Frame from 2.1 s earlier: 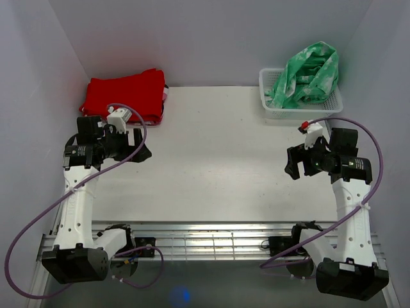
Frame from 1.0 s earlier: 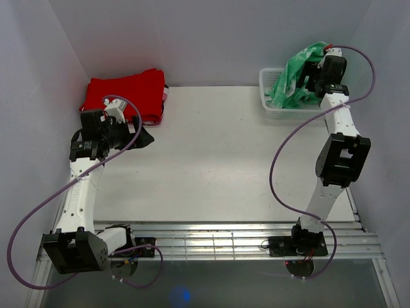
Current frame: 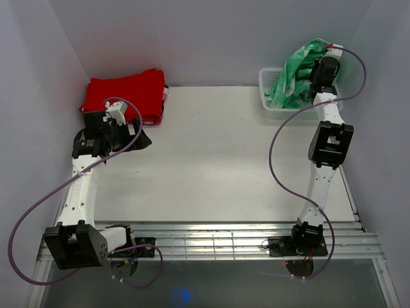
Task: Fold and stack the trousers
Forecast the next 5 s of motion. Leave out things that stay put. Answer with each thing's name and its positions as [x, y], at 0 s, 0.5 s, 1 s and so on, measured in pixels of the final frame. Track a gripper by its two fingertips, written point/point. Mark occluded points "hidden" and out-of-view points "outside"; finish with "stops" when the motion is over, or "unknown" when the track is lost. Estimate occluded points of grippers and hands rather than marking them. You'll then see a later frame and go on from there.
green tie-dye trousers: [302, 75] [306, 57] [308, 55] [299, 80] [296, 80] [257, 125] [217, 172] [214, 185] [217, 185] [224, 184] [235, 182]
robot's left gripper: [132, 144]/[151, 141] [131, 141]/[150, 139] [135, 130]/[153, 129] [225, 86]/[237, 100] [285, 103]/[290, 122] [267, 115]/[267, 115] [184, 104]/[184, 104] [169, 165]/[176, 169] [148, 166]/[159, 174] [150, 180]/[153, 182] [143, 148]/[154, 161]
robot's right gripper: [317, 70]/[318, 70] [346, 18]/[347, 18] outside outside outside outside [290, 23]/[290, 23] [290, 158]/[295, 152] [312, 166]/[319, 145] [307, 166]/[309, 163] [317, 156]/[317, 155]

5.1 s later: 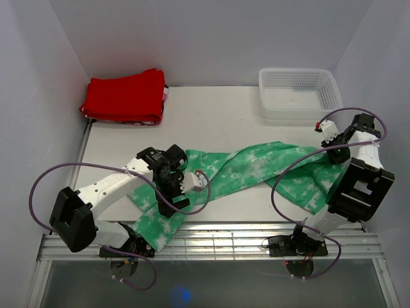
green tie-dye trousers: [236, 182] [239, 180] [242, 176] [241, 157] [241, 161] [233, 160] [232, 160] [223, 157] [205, 159] [207, 167] [214, 173]
robot's left gripper: [166, 197]/[170, 216] [161, 214]/[163, 226] [182, 187]/[182, 187] [141, 108]/[141, 108] [121, 126]/[137, 131] [135, 198]/[140, 214] [141, 200]/[141, 200] [129, 156]/[129, 156] [76, 150]/[76, 150] [88, 179]/[94, 177] [92, 150]/[106, 157]
robot's right gripper: [332, 162]/[333, 161] [333, 162]/[333, 161] [332, 161]/[333, 161] [328, 157]/[329, 156] [323, 143]/[338, 129] [309, 198]/[319, 182] [307, 200]/[315, 187] [306, 204]/[308, 200] [322, 195]/[322, 195] [326, 209]/[328, 188] [325, 172]/[334, 152]

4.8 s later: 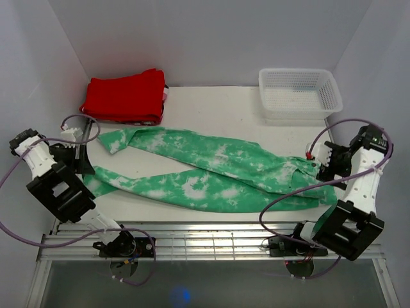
green tie-dye trousers: [213, 173] [214, 173] [215, 173] [216, 174] [217, 174] [217, 172] [218, 175] [221, 177] [221, 177] [224, 177] [225, 176]
robot's left gripper: [82, 171]/[95, 172] [101, 145]/[114, 150] [106, 151]/[118, 155] [107, 149]/[119, 155] [116, 149]/[119, 151] [98, 131]/[98, 131] [93, 141]/[93, 141] [106, 147]/[111, 146] [105, 145]/[111, 149] [122, 158]/[128, 165] [125, 168]/[129, 174]
robot's right gripper: [331, 185]/[336, 163] [313, 178]/[323, 163] [306, 201]/[310, 179] [303, 190]/[303, 185] [307, 174]/[307, 173] [320, 158]/[320, 157] [331, 156]/[331, 156] [336, 155]/[336, 155] [336, 158]/[336, 158] [334, 155]/[334, 155] [333, 159]/[333, 158]

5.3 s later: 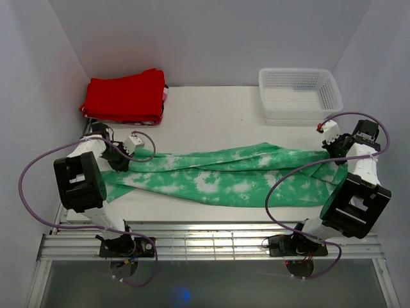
green tie-dye trousers: [225, 176] [224, 174] [225, 178] [225, 177] [225, 178] [224, 176] [223, 170] [222, 171] [221, 171] [220, 171] [217, 172]
robot's left gripper: [127, 169]/[127, 169] [118, 151]/[118, 151] [120, 183]/[121, 185] [120, 171]/[123, 174] [112, 163]/[112, 163] [106, 159]/[106, 159] [101, 132]/[115, 130] [78, 166]/[96, 167] [82, 184]/[96, 193] [85, 185]/[85, 185] [76, 177]/[76, 177]
robot's right gripper: [333, 158]/[333, 157] [333, 155]/[334, 155] [332, 158]/[332, 158] [331, 160]/[331, 160] [333, 161]/[334, 160] [333, 156]/[333, 156] [316, 137]/[332, 125] [318, 172]/[334, 157] [310, 201]/[322, 188] [313, 199]/[323, 189] [317, 195]/[324, 187]

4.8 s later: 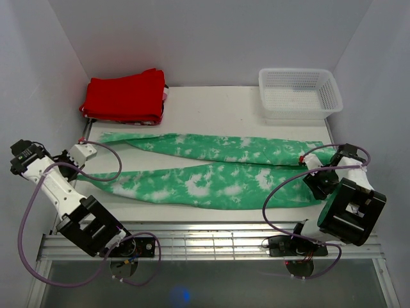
green tie-dye trousers: [218, 171] [217, 172] [216, 172] [216, 171] [216, 172] [216, 178] stops
robot's left gripper: [76, 177]/[76, 177] [72, 178]/[72, 178] [91, 148]/[92, 149] [90, 159]/[99, 162] [98, 194]/[103, 194] [75, 166]/[88, 170] [107, 148]/[119, 157] [120, 150]/[123, 153] [107, 141]/[108, 143] [114, 146]/[126, 159] [120, 149]/[120, 149]
robot's right gripper: [316, 198]/[324, 190] [319, 191]/[327, 184] [322, 185]/[329, 178] [315, 190]/[321, 184] [314, 204]/[318, 198] [324, 184]/[331, 171] [313, 164]/[327, 149] [307, 163]/[318, 153] [310, 163]/[311, 163] [310, 161]/[310, 161] [301, 172]/[312, 161]

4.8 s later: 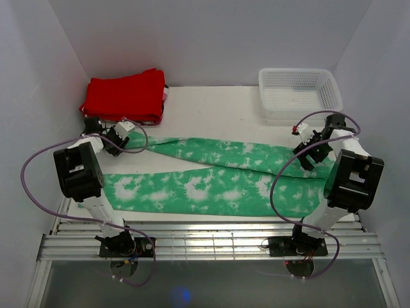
green tie-dye trousers: [217, 179] [217, 180] [217, 177] [217, 175] [220, 168] [220, 167] [220, 167] [220, 167] [220, 169] stops
robot's left gripper: [118, 145]/[123, 150] [113, 145]/[113, 145] [98, 152]/[98, 152] [100, 141]/[100, 141] [102, 133]/[119, 137] [95, 146]/[109, 154] [107, 136]/[116, 148] [107, 141]/[107, 141] [98, 179]/[98, 179] [103, 166]/[103, 166] [117, 162]/[117, 162]
robot's right gripper: [303, 168]/[315, 155] [303, 170]/[304, 169] [311, 157]/[312, 156] [310, 162]/[311, 162] [307, 144]/[319, 136] [304, 148]/[318, 137] [299, 159]/[312, 148] [301, 158]/[312, 149] [303, 155]/[313, 146] [268, 148]/[277, 131] [194, 151]/[194, 131]

